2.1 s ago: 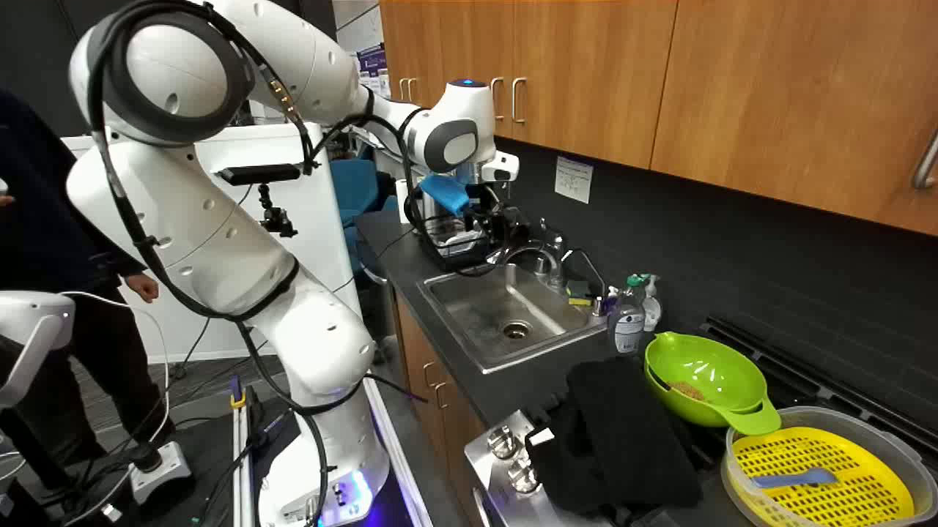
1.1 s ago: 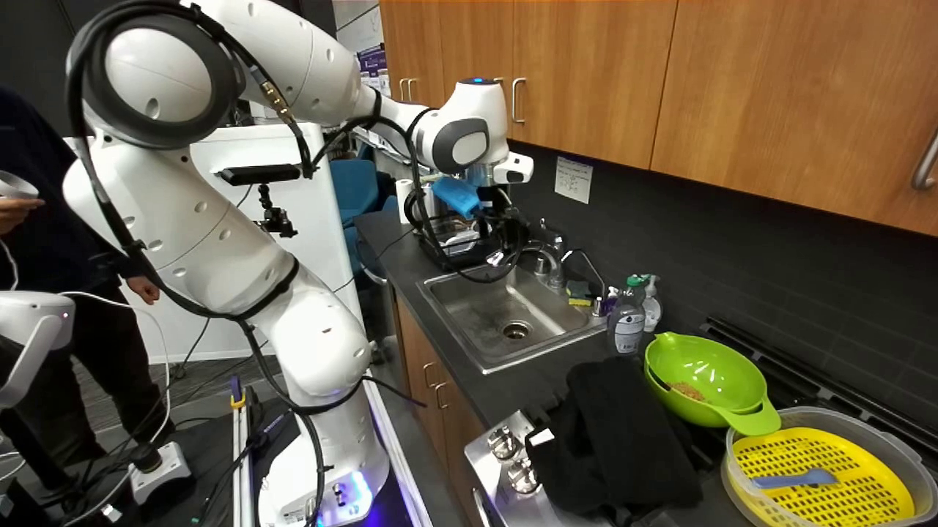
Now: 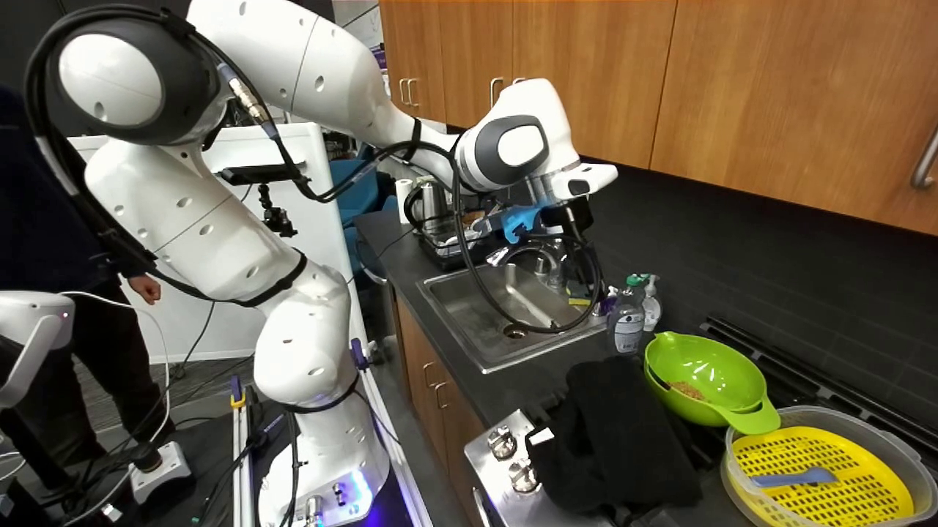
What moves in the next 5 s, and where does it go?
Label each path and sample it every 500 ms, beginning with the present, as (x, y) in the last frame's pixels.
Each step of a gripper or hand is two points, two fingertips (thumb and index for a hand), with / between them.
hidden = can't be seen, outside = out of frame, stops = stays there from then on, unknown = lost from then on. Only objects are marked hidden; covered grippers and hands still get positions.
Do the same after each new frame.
white VR controller: hidden hidden hidden (28, 169) (12, 165) (2, 173) hidden (9, 202) (10, 217) (13, 228) (19, 237)
hand on the left: outside outside outside (34, 174)/(63, 178) (22, 171)/(38, 177) (11, 180)/(10, 193) (13, 191)/(22, 196) (18, 207)/(37, 207) (16, 219)/(39, 222) (18, 227)/(43, 232) (24, 235)/(53, 241)
gripper: (598, 301)/(585, 284) (620, 315)/(615, 292) (625, 334)/(628, 307) (633, 335)/(637, 308) (732, 349)/(747, 314) (727, 376)/(766, 346) (711, 367)/(755, 339) (696, 371)/(733, 344) (674, 386)/(707, 360) (660, 408)/(692, 382) (689, 425)/(717, 392)

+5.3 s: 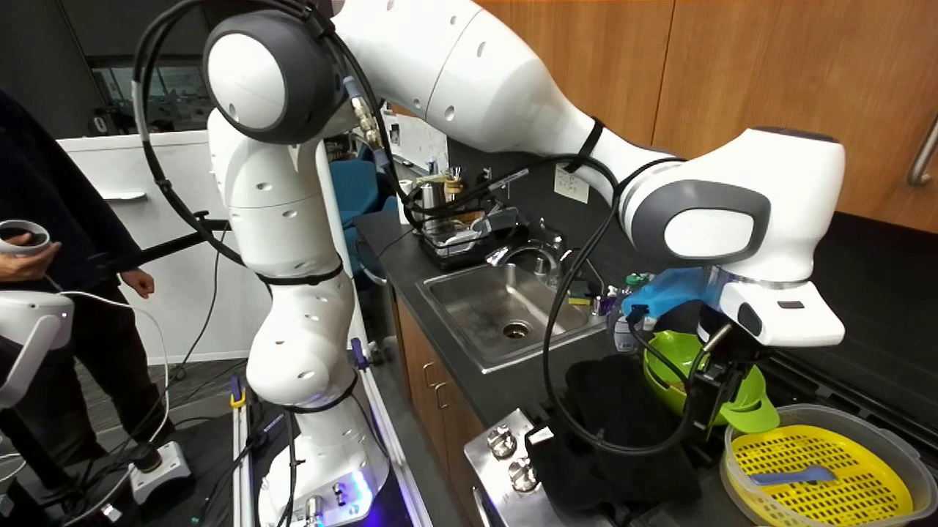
white VR controller: (22, 242) (40, 239) (41, 245) (30, 237) (23, 216) (24, 210) (45, 199) (45, 195) (35, 197) (30, 205) (22, 214)
hand on the left: (28, 239)/(59, 246) (47, 239)/(77, 245) (50, 244)/(80, 252) (37, 241)/(69, 243) (30, 218)/(59, 225) (32, 212)/(61, 223) (48, 201)/(78, 210) (46, 201)/(78, 203) (36, 204)/(67, 204) (33, 211)/(64, 220) (27, 216)/(54, 227)
gripper: (698, 436)/(724, 400) (721, 451)/(744, 412) (749, 449)/(767, 409) (783, 480)/(791, 435) (816, 488)/(815, 439) (798, 456)/(808, 417) (794, 451)/(806, 413) (804, 441)/(803, 400) (831, 442)/(801, 392) (806, 427)/(768, 371) (803, 425)/(765, 370)

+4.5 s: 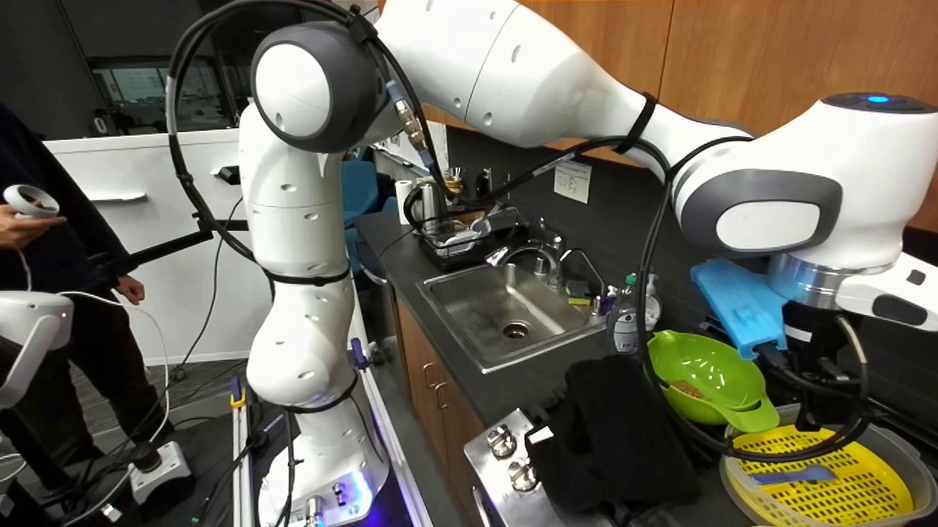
white VR controller: (31, 205) (23, 213) (20, 223) (30, 236) (32, 245) (29, 254) (40, 261) (50, 269) (58, 253) (55, 252) (52, 259)
hand on the left: (34, 211)/(65, 220) (27, 215)/(54, 227) (26, 222)/(51, 236) (36, 236)/(62, 250) (38, 246)/(64, 260) (34, 255)/(60, 269) (45, 261)/(70, 276) (52, 269)/(77, 284) (58, 256)/(87, 267) (55, 255)/(86, 266) (53, 261)/(81, 274)
gripper: (806, 427)/(768, 371) (803, 425)/(765, 369) (793, 416)/(747, 363) (783, 416)/(732, 365) (767, 432)/(717, 382) (769, 446)/(718, 394) (788, 464)/(733, 408) (790, 465)/(735, 411) (800, 474)/(744, 419) (800, 476)/(744, 421) (818, 509)/(760, 447)

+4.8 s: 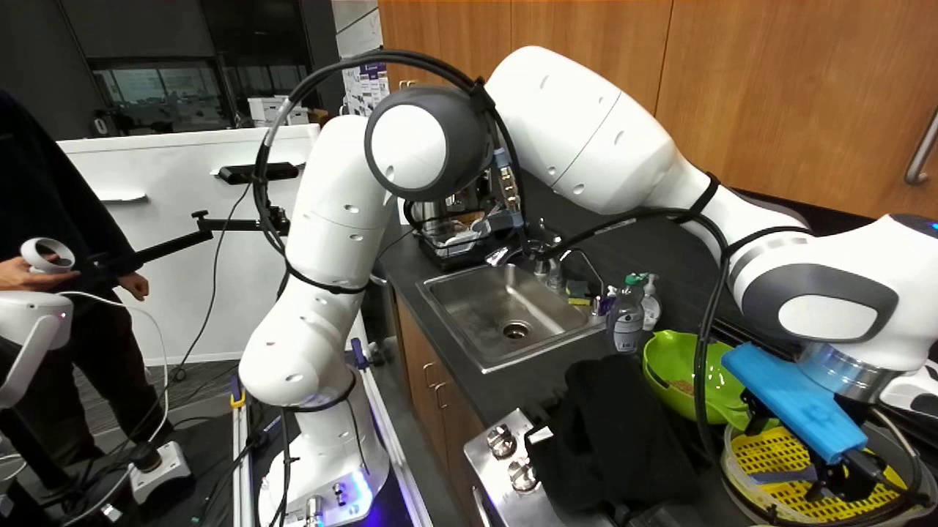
white VR controller: (48, 259) (57, 259) (66, 259) (70, 264) stops
hand on the left: (50, 261)/(79, 274) (57, 261)/(85, 275) (64, 261)/(90, 276) stops
gripper: (810, 497)/(753, 437) (821, 513)/(763, 450) (814, 504)/(757, 444) (803, 504)/(749, 445) (808, 511)/(754, 451) (828, 517)/(771, 456) outside/(779, 466) outside/(784, 467) outside/(787, 466) outside/(785, 466) (833, 526)/(778, 464)

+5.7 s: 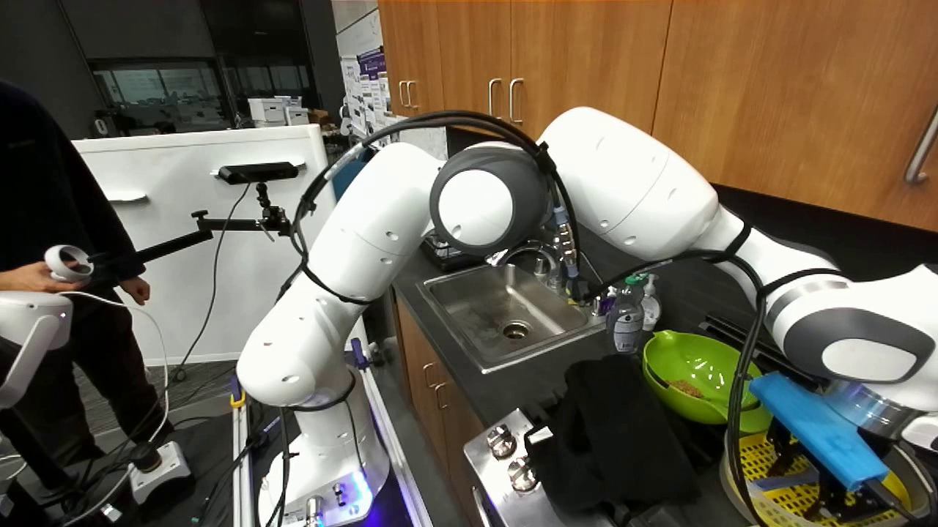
blue plastic spoon: (793, 479) (796, 481) (800, 484) (795, 486) (798, 484) (803, 489) (806, 496) stops
gripper: (811, 517)/(776, 476) (803, 508)/(783, 485) (818, 519)/(775, 470) (801, 502)/(789, 488) (805, 497)/(795, 485) (811, 494)/(800, 482) (829, 504)/(792, 464) (842, 512)/(785, 452) (828, 517)/(773, 456) (816, 521)/(764, 460) (804, 525)/(754, 464)

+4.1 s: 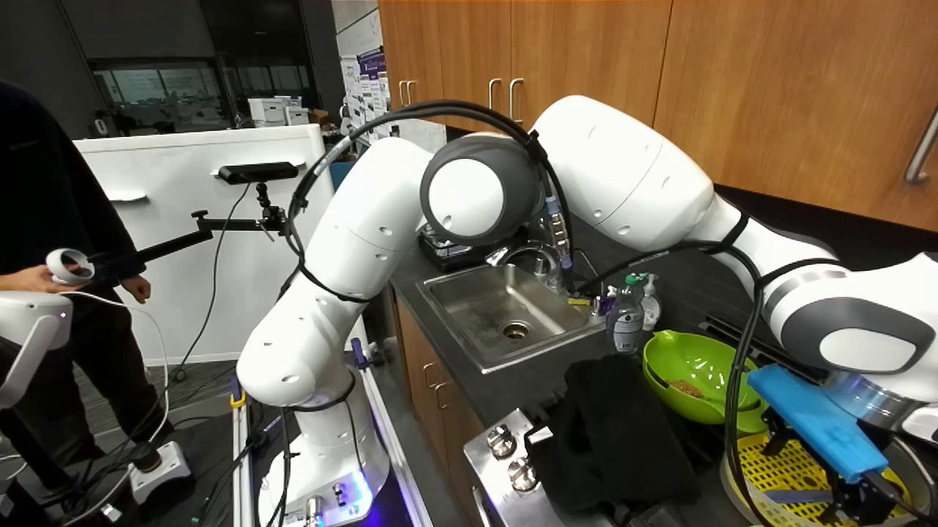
blue plastic spoon: (806, 496) (806, 497) (806, 498) (806, 498) (809, 495) (809, 494) (810, 491) (831, 478) (858, 461) (886, 444) (885, 416)
white VR controller: (70, 269) (75, 274) (80, 279) (79, 281) (78, 282) (77, 281) (65, 268) (49, 243) (33, 216) (17, 188) (9, 179)
hand on the left: (66, 268)/(85, 287) (69, 275)/(90, 293) (73, 282)/(96, 299) (72, 284)/(95, 301) (71, 285)/(94, 303) (69, 284)/(93, 302) (62, 268)/(86, 284) (49, 244)/(71, 258) (33, 220)/(54, 231) (18, 195)/(37, 203) (9, 184)/(26, 195)
gripper: (825, 518)/(771, 457) (812, 522)/(760, 461) (803, 526)/(753, 465) (798, 522)/(754, 468) (785, 508)/(766, 484) (783, 506)/(772, 492) (785, 505)/(774, 492) (812, 500)/(799, 486) (842, 486)/(828, 472) (881, 458)/(863, 444) (879, 424)/(859, 411)

